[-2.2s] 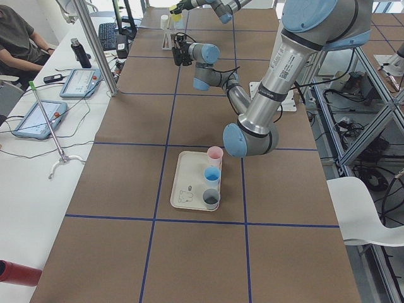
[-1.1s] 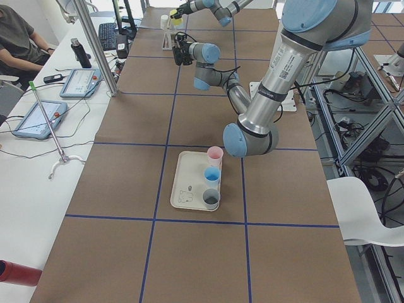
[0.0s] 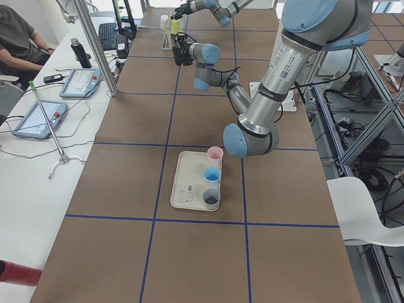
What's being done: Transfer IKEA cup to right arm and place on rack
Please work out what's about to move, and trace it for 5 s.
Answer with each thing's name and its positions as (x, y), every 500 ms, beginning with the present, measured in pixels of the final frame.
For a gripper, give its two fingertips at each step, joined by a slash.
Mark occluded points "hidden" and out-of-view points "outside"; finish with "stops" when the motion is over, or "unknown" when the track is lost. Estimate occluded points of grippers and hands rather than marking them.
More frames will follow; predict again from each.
robot's left gripper: (179, 58)/(176, 41) (179, 64)/(177, 46) (177, 83)/(179, 65) (177, 116)/(182, 99) (189, 151)/(197, 134) (188, 185)/(199, 169) (184, 206)/(196, 190) (189, 209)/(200, 192) (195, 214)/(206, 196) (197, 216)/(207, 199) (199, 214)/(209, 197)
robot's right gripper: (172, 19)/(175, 12) (171, 13)/(174, 7) (174, 10)/(177, 8) (179, 10)/(182, 12) (181, 11)/(184, 17) (182, 13)/(185, 20) stops

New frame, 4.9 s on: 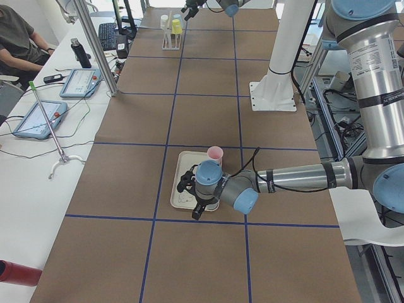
grey cup: (211, 199) (211, 199) (211, 199) (211, 199) (200, 195) (182, 188) (151, 172) hidden hidden hidden (163, 46)
robot's left gripper: (198, 215)/(208, 197) (200, 213)/(210, 196) (202, 212)/(212, 195) (205, 207)/(208, 203) (204, 197)/(204, 196) (182, 194)/(182, 194) (144, 169)/(144, 169) (138, 127)/(138, 127) (153, 91)/(153, 91) (167, 62)/(167, 62) (169, 55)/(169, 55)
robot's right gripper: (182, 14)/(185, 21) (182, 14)/(185, 21) (182, 14)/(185, 21) (182, 14)/(185, 21) (183, 14)/(185, 21) (183, 13)/(185, 21) (183, 13)/(185, 21) (182, 14)/(185, 21) (183, 14)/(185, 22) (184, 17)/(187, 25) (184, 23)/(189, 34)

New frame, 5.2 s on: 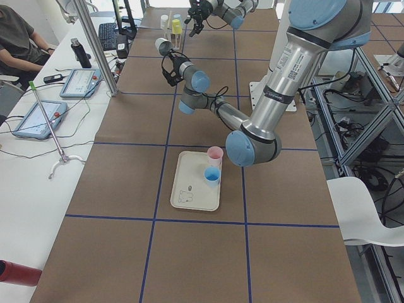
grey cup: (163, 46) (165, 42) (167, 38) (169, 36) (172, 36) (175, 37) (177, 37) (179, 36) (181, 36) (183, 36) (185, 35)
robot's left gripper: (169, 54)/(169, 54) (169, 49)/(169, 48) (173, 43)/(173, 43) (175, 43)/(174, 43) (177, 44)/(177, 44) (180, 44)/(180, 44) (182, 43)/(181, 43) (184, 43)/(184, 43) (186, 42)/(186, 42) (187, 41)/(187, 41) (189, 41)/(189, 41)
robot's right gripper: (186, 25)/(190, 37) (182, 24)/(187, 38) (179, 26)/(184, 40) stops

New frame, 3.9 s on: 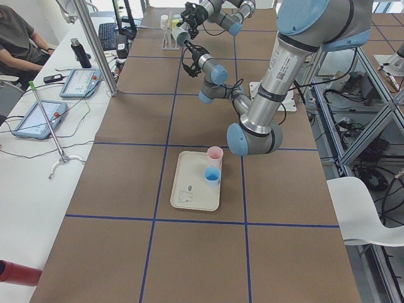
grey cup: (181, 36) (183, 36) (184, 35) (186, 35) (185, 32) (183, 30) (177, 26) (162, 20) (149, 15) (147, 12) (151, 13)
robot's left gripper: (186, 42)/(186, 42) (187, 41)/(187, 41) (189, 41)/(189, 41) (191, 41)/(191, 41) (192, 40)/(192, 40) (195, 43)/(190, 38) (197, 46)/(188, 36) (189, 45)/(183, 32) (175, 52)/(172, 35) (166, 60)/(164, 42) (165, 63)/(163, 45)
robot's right gripper: (178, 28)/(183, 42) (178, 28)/(183, 42) (178, 29)/(183, 42) (177, 29)/(183, 42) (177, 32)/(181, 42) (176, 30)/(180, 39) (166, 19)/(170, 29) (151, 12)/(155, 20) (142, 11)/(146, 14) (139, 10)/(144, 7) (141, 12)/(144, 8)

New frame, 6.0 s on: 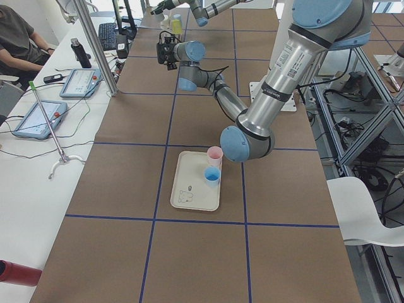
grey cup: (159, 16) (160, 18) (162, 19) (162, 20) (163, 20) (163, 21) (163, 21) (163, 23) stops

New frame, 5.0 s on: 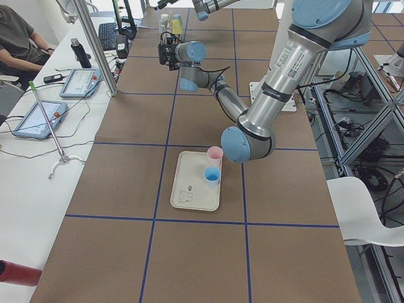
blue cup: (212, 176) (212, 176) (212, 176) (212, 176) (212, 176) (212, 176) (212, 176) (212, 176) (212, 176) (201, 172) (188, 168)
robot's left gripper: (167, 64)/(166, 46) (159, 72)/(159, 54) (157, 109)/(162, 92) (171, 151)/(178, 134) (188, 176)/(194, 159) (196, 183)/(202, 166) (202, 186)/(207, 169) (205, 190)/(211, 173) (207, 189)/(211, 175) (207, 183)/(208, 180) (200, 176)/(200, 175)
robot's right gripper: (155, 9)/(158, 4) (154, 1)/(158, 1) (163, 4)/(166, 9) (170, 13)/(174, 20) (172, 16)/(175, 22) (172, 15)/(175, 21) stops

